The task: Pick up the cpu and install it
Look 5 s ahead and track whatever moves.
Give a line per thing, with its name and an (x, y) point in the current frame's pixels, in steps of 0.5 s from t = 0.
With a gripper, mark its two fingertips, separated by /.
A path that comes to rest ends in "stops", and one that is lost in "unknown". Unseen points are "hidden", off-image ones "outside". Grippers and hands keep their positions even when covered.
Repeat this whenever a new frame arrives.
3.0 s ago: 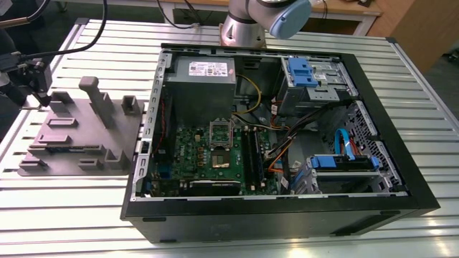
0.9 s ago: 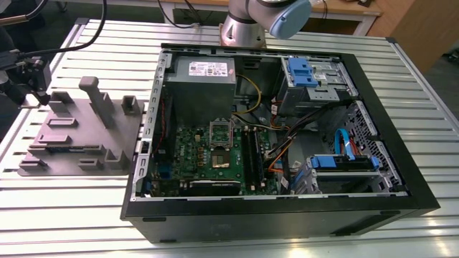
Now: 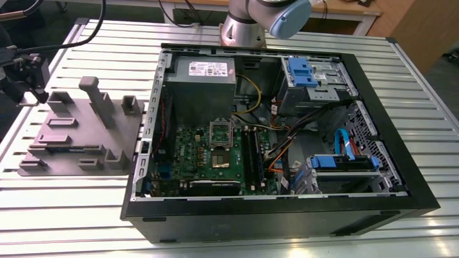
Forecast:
square CPU chip: (28, 105) (25, 102) (23, 100) (23, 99) (22, 99) (22, 98) (21, 97) (20, 96) (18, 94) (16, 92) (15, 90)
gripper: (49, 106)/(29, 107) (46, 103)/(26, 104) (45, 101)/(24, 102) (43, 99)/(22, 100) (43, 99)/(22, 99) (43, 99)/(22, 99) (44, 99)/(23, 99) (43, 98)/(22, 98) (42, 96)/(20, 96) (39, 93)/(18, 94) (38, 91)/(16, 92)

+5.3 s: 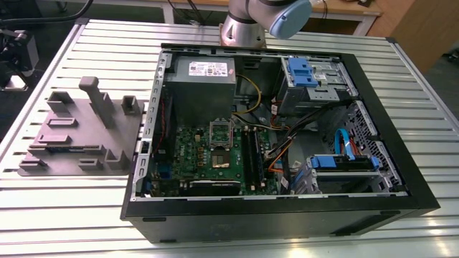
square CPU chip: (14, 90) (14, 90) (14, 89) (12, 87) (10, 85) (8, 82) (6, 80) (4, 77) (3, 75) (1, 73) (1, 71)
gripper: (38, 91)/(16, 92) (38, 91)/(16, 91) (37, 91)/(16, 91) (36, 90)/(14, 90) (34, 87)/(12, 87) (32, 84)/(9, 84) (30, 82)/(7, 82) (28, 80)/(5, 80) (26, 78)/(3, 78) (25, 76)/(1, 76) (22, 73)/outside

